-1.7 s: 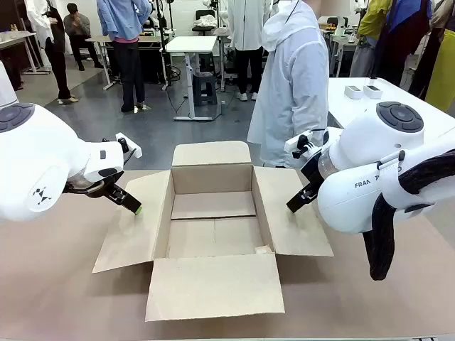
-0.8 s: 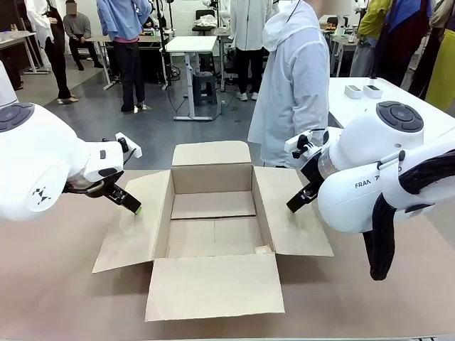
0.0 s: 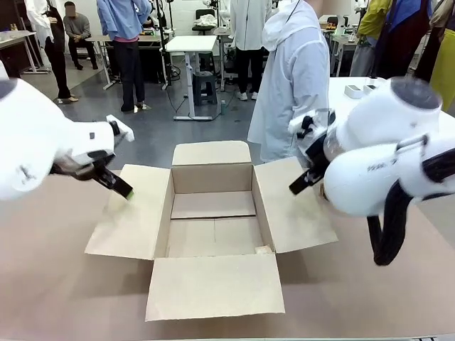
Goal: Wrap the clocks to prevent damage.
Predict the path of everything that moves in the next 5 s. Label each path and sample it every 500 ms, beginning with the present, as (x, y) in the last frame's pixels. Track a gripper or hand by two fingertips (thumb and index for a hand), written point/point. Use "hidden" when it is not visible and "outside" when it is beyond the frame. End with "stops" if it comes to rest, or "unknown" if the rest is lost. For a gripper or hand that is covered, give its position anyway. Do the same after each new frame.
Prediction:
small white clock: (353, 92) (353, 92) (353, 92) (353, 92) (354, 92) (357, 91) (369, 93) (380, 102) (379, 108) stops
hand on the right: outside outside outside outside (347, 91)/(359, 88) (351, 92)/(364, 88) (363, 93)/(377, 90) (370, 103)/(387, 99) (372, 101)/(387, 96) (375, 93)/(385, 90) (367, 86)/(378, 81)
robot's left gripper: (128, 193)/(104, 178) (95, 145)/(72, 129) (91, 127)/(67, 111) (85, 134)/(72, 120) (14, 123)/(47, 113) (40, 110)/(61, 99) (68, 120)/(78, 105) (65, 117)/(74, 104) (61, 118)/(70, 104) (39, 115)/(48, 101) (49, 117)/(51, 113)
robot's right gripper: (319, 170)/(294, 187) (351, 103)/(320, 122) (350, 91)/(318, 109) (348, 91)/(319, 108) (351, 77)/(341, 90) (362, 75)/(355, 82) (355, 89)/(345, 97) (357, 87)/(348, 94) (362, 92)/(354, 100) (388, 89)/(380, 98) (383, 97)/(381, 100)

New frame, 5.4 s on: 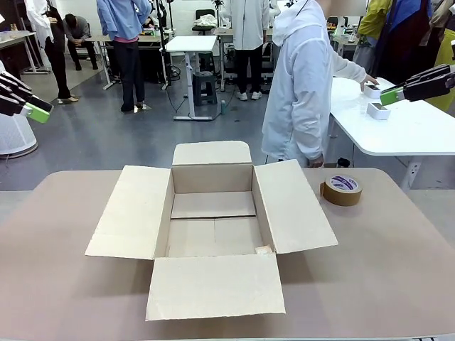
small white clock: (373, 92) (373, 92) (380, 86) hidden hidden hidden hidden hidden hidden hidden hidden
hand on the right: (363, 90)/(378, 85) (365, 92)/(380, 87) (372, 87)/(386, 80) outside outside outside outside outside outside outside outside
robot's left gripper: (48, 118)/(52, 112) (50, 115)/(50, 115) (69, 125)/(69, 125) (133, 163)/(133, 163) (143, 177)/(143, 177) (141, 174)/(141, 174) (154, 163)/(154, 163) (136, 189)/(136, 189) (137, 189)/(137, 189) (130, 199)/(130, 199) (128, 213)/(128, 213)
robot's right gripper: (383, 97)/(381, 100) (381, 100)/(381, 100) (352, 113)/(352, 113) (300, 156)/(300, 156) (296, 171)/(296, 171) (297, 167)/(296, 168) (293, 189)/(293, 189) (285, 202)/(284, 202) (285, 202)/(285, 202) (294, 209)/(293, 209) (294, 218)/(293, 218)

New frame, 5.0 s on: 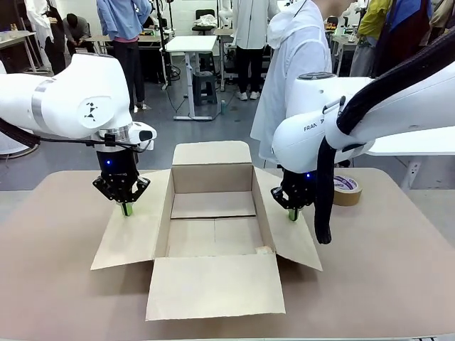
bubble wrap: hidden hidden hidden (395, 123) (396, 122) (399, 122) (405, 122) (411, 123) (407, 121) hidden hidden
hand on the left: outside outside outside (395, 132)/(401, 133) (397, 130)/(404, 131) outside outside (436, 127)/(451, 131) outside outside outside
hand on the right: outside outside (352, 79)/(358, 76) outside outside outside outside outside outside outside (362, 82)/(371, 78)
robot's left gripper: (128, 213)/(128, 213) (132, 217)/(132, 217) stops

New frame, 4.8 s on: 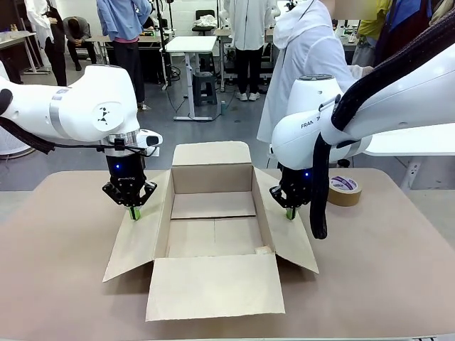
hand on the right: (370, 78)/(378, 74) (350, 87)/(359, 83) (346, 93)/(353, 91) (347, 91)/(355, 88) outside outside outside outside outside outside outside

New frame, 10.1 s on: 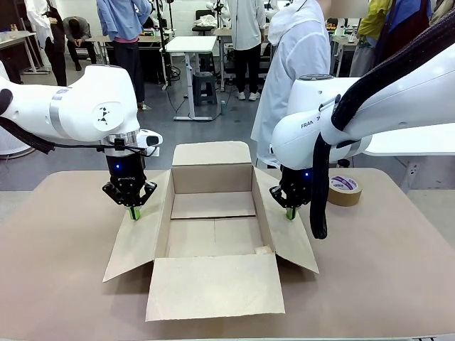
small white clock: hidden hidden hidden hidden hidden (250, 128) (239, 126) (230, 162) (220, 197) (213, 225) (213, 225)
small white clock: hidden hidden hidden hidden hidden (251, 119) (240, 116) (231, 147) (222, 178) (215, 202) (215, 202)
bubble wrap: hidden hidden hidden hidden (271, 127) (250, 121) (240, 118) (230, 152) (221, 186) (213, 212) (213, 212)
hand on the left: outside outside outside (296, 112)/(296, 122) (261, 113)/(255, 125) (238, 108)/(229, 121) (224, 101)/(215, 115) (214, 110)/(208, 124) (204, 119)/(200, 132) (196, 126)/(194, 139) outside
hand on the right: outside outside outside outside outside (263, 107)/(272, 118) (258, 102)/(265, 112) (249, 110)/(256, 120) (241, 118)/(247, 128) (234, 124)/(240, 134) outside

